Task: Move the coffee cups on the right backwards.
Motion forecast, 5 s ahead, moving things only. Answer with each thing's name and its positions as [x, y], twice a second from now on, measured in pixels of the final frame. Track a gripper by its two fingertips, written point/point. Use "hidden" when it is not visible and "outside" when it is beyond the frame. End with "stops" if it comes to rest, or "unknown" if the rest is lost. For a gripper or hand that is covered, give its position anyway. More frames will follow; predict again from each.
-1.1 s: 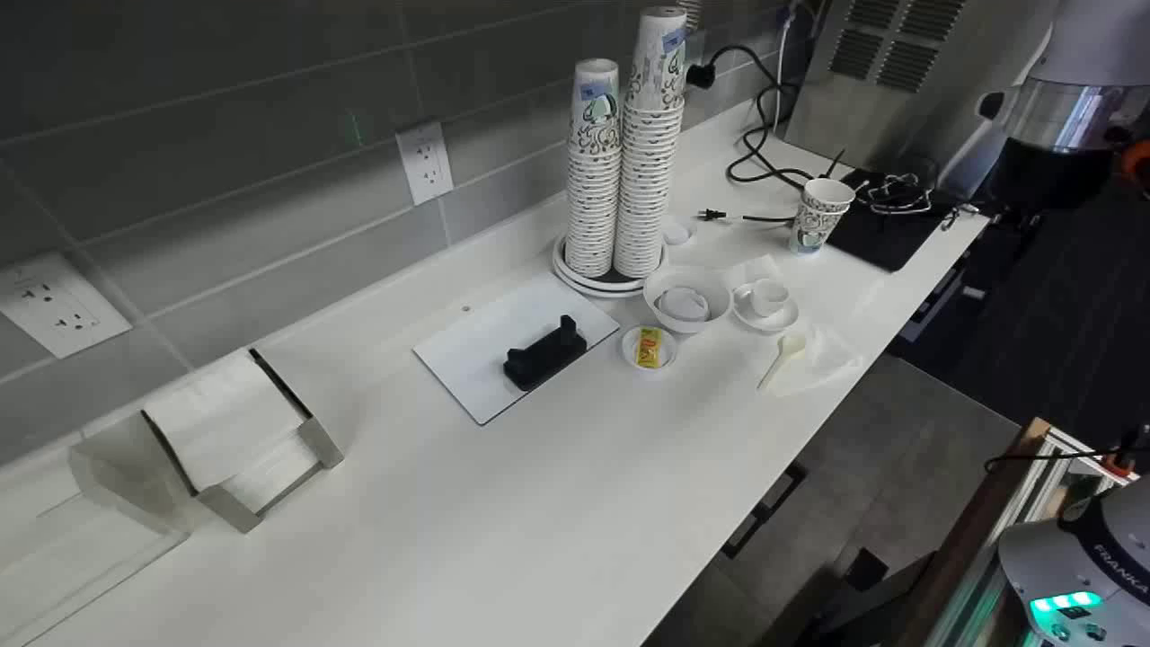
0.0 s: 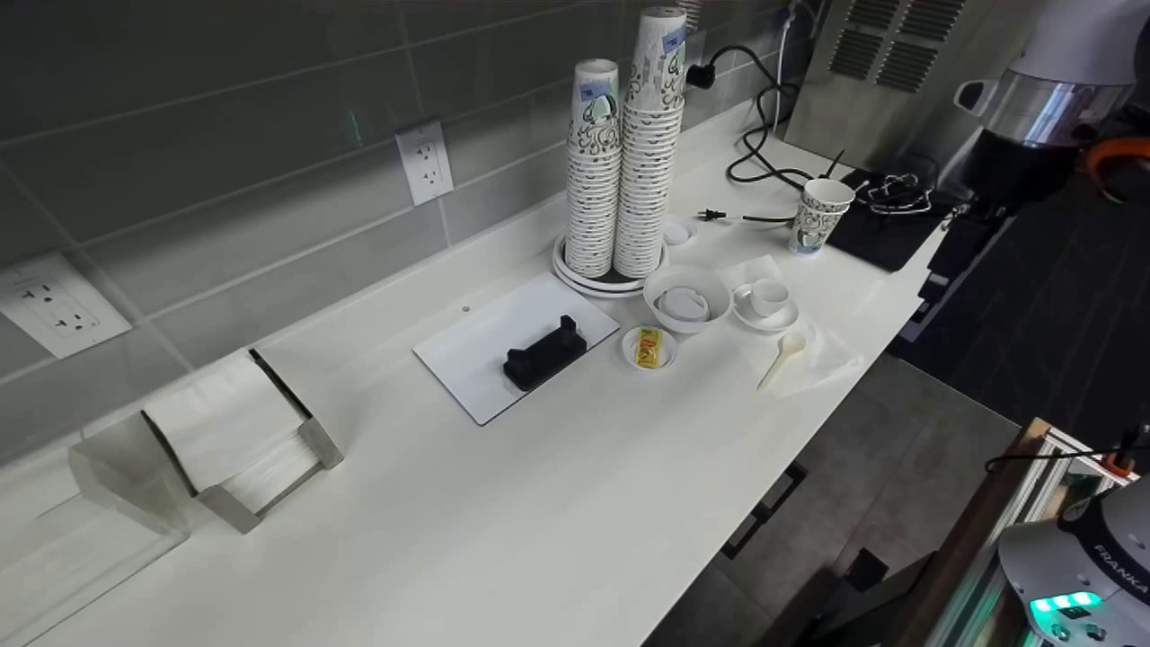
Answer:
short stack of patterned paper cups: [819, 214] [819, 214] [819, 214] [819, 214] [819, 214] [819, 214] [819, 215] [819, 216] [808, 199] [793, 179] [760, 173]
gripper: [957, 266]/[931, 295] [861, 240]/[838, 267] [844, 165]/[820, 193] [829, 162]/[805, 188] [839, 167]/[811, 190] [842, 184]/[813, 205] [830, 197]/[804, 215] [815, 210]/[805, 218] [808, 209]/[807, 210] [789, 174]/[787, 175] [757, 166]/[756, 167]

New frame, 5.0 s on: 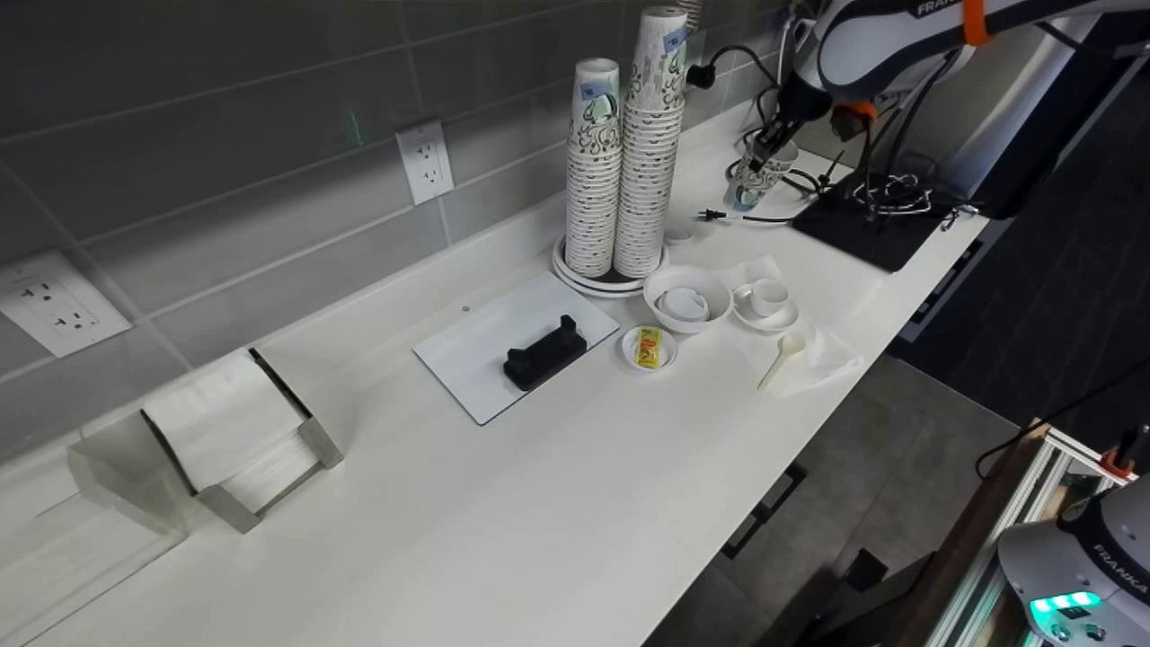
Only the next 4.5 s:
short stack of patterned paper cups: [760, 173] [758, 172] [730, 167] [724, 171] [718, 175] stops
gripper: [757, 166]/[756, 167] [756, 165]/[755, 166] [726, 163]/[725, 164] [710, 149]/[708, 149] [711, 167]/[710, 168] [713, 164]/[704, 167] [723, 141]/[696, 148] [725, 100]/[692, 104] [758, 75]/[728, 78] [840, 95]/[813, 97]

